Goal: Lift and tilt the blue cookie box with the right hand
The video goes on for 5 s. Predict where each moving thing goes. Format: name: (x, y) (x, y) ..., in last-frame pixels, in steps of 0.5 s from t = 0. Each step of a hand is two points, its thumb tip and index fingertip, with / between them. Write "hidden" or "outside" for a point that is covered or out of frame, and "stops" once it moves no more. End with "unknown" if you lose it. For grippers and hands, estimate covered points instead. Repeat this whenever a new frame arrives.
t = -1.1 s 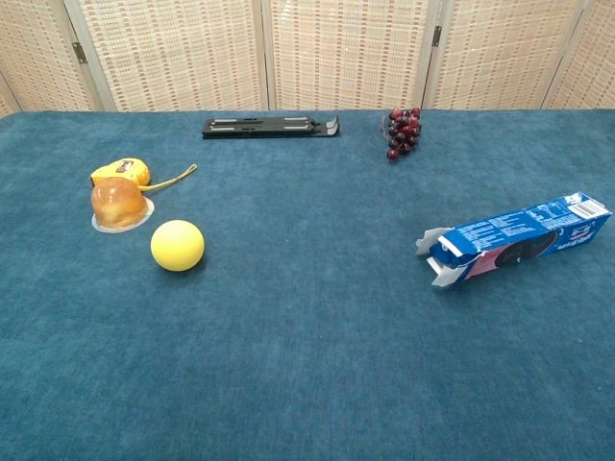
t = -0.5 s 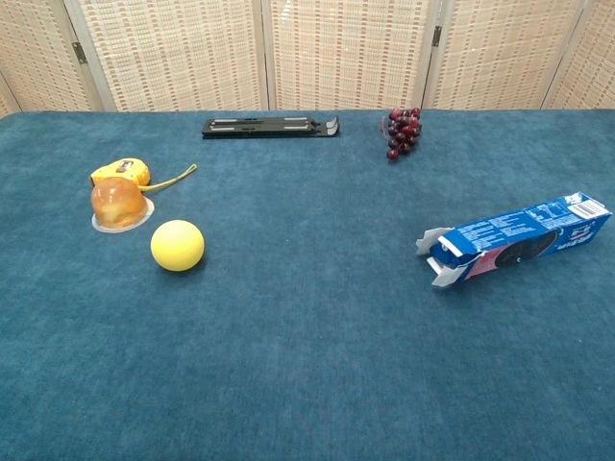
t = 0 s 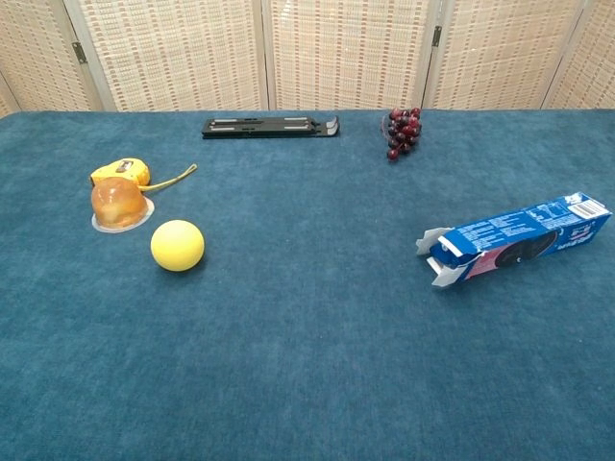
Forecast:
blue cookie box: (519, 237) (519, 237) (519, 237) (519, 237) (522, 234) (536, 204) (557, 161) (566, 119) (553, 125) (535, 173) (536, 229)
blue cookie packet with cookie picture: (472, 247) (472, 247) (472, 247) (472, 247) (475, 244) (468, 238) (461, 238) stops
blue cookie packet with dark stripe: hidden hidden hidden hidden hidden hidden (514, 198) (506, 196) (502, 195) (505, 198) (507, 199)
right robot hand: outside (613, 221)/(600, 172) (605, 230)/(557, 182) (596, 233)/(557, 194) (590, 223)/(568, 193) (606, 181)/(587, 151) (613, 124)/(606, 94) outside outside (613, 149)/(577, 111) outside

